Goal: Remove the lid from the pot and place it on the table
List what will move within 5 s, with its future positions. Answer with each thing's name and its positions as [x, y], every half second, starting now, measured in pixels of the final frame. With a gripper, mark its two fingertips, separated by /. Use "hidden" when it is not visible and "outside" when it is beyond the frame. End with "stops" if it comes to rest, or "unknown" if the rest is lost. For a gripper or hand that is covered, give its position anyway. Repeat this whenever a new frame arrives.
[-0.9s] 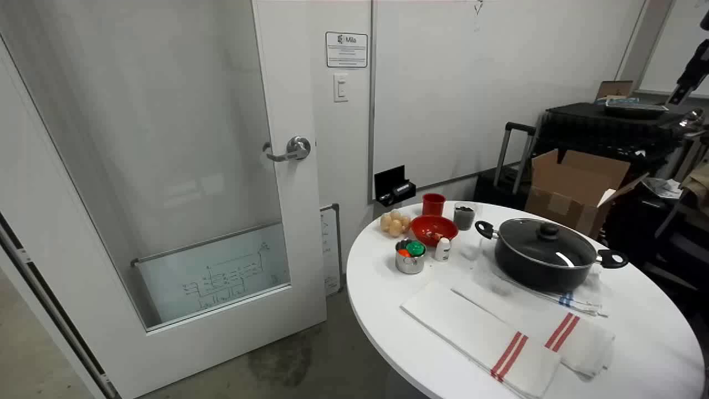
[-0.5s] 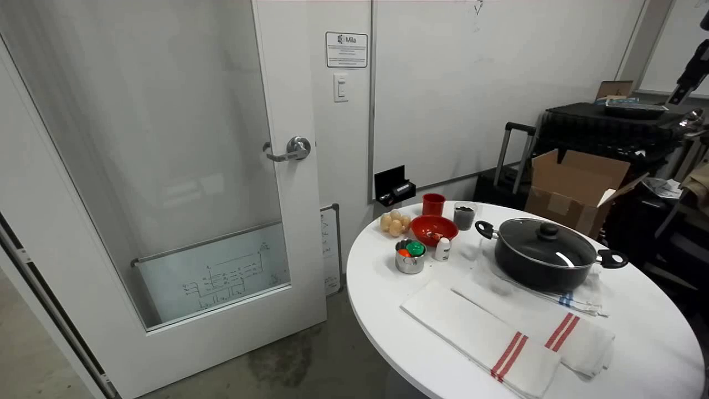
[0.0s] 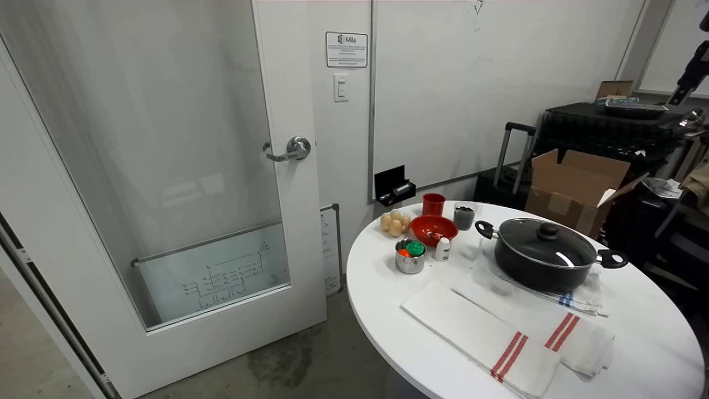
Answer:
gripper: [684, 89]/[671, 105] [653, 105]/[649, 113] [619, 128]/[617, 134] [591, 156]/[588, 163] [569, 182]/[566, 190] [566, 203]/[565, 212] [555, 211]/[554, 223] [552, 218]/[552, 231] [548, 219]/[548, 232] [543, 226]/[544, 233] [543, 225]/[543, 232]

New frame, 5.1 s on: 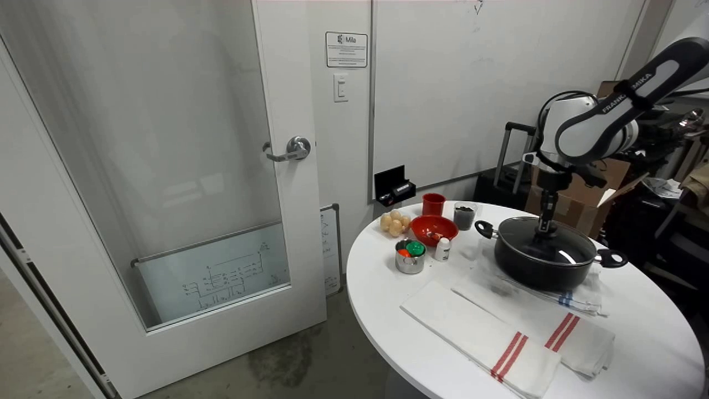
glass lid with black knob: [546, 239] [539, 222] [532, 222] [514, 233] [489, 249] [478, 269] [475, 287] [481, 296] [473, 293] [460, 287] [464, 286]
gripper: [543, 224]/[543, 231] [537, 205]/[537, 212] [528, 204]/[530, 211] [507, 211]/[513, 218] [481, 228]/[488, 235] [469, 249]/[476, 257] [467, 268]/[474, 276] [476, 279]/[485, 284] [463, 272]/[471, 279] [452, 269]/[460, 277] [456, 267]/[465, 276]

